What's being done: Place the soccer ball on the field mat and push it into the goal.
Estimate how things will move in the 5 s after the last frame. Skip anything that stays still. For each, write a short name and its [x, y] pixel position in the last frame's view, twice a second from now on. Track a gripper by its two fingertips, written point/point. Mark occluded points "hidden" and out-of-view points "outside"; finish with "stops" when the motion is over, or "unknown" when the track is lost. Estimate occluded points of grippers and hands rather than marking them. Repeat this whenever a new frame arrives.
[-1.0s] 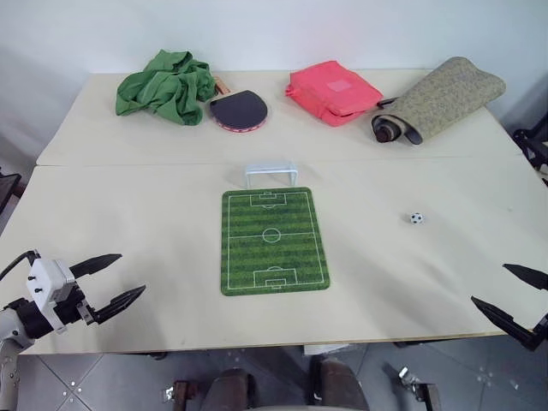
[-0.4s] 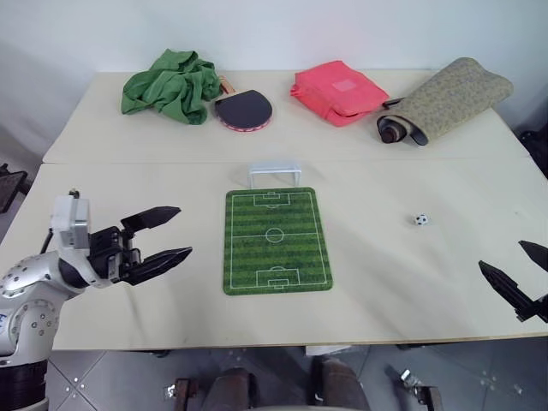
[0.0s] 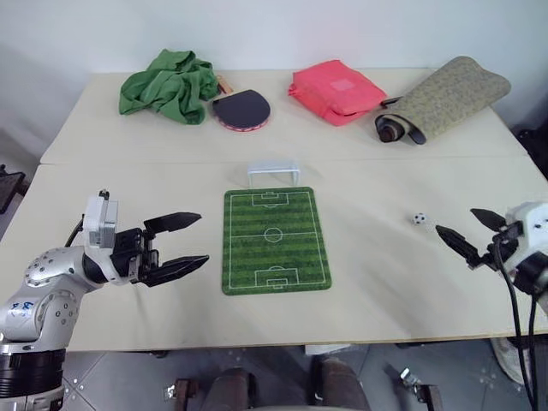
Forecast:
small black-and-white soccer ball: [418, 218] [417, 217] [389, 226] [323, 253] [271, 274] [268, 273] [268, 274] [265, 272] [266, 270] [264, 270] [263, 260]
left gripper: [202, 217]/[210, 256] [204, 223]/[211, 263] [201, 235]/[207, 276] [198, 256]/[201, 300] [197, 273]/[196, 319] [196, 271]/[196, 316] [195, 270]/[196, 315] [195, 270]/[196, 315] [191, 265]/[193, 310] [185, 261]/[189, 304] [185, 255]/[190, 296]
right gripper: [470, 210]/[435, 225] [428, 208]/[405, 219] [384, 218]/[375, 226] [314, 246]/[312, 257] [259, 268]/[262, 283] [256, 267]/[260, 283] [255, 263]/[259, 289] [257, 239]/[259, 270] [279, 265]/[283, 285] [279, 308]/[279, 312] [252, 279]/[252, 282]

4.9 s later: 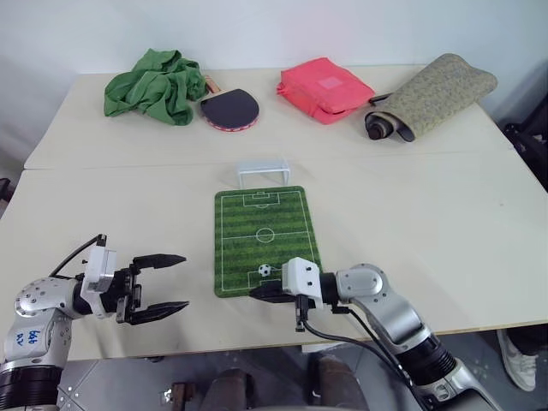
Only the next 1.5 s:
small black-and-white soccer ball: [264, 270] [258, 221] [257, 185] [258, 173]
left gripper: [187, 259]/[189, 302] [179, 239]/[193, 274] [163, 225]/[187, 254] [153, 221]/[179, 251]
right gripper: [249, 292]/[249, 295] [264, 225]/[264, 229] [315, 232]/[316, 235] [374, 246]/[372, 256]

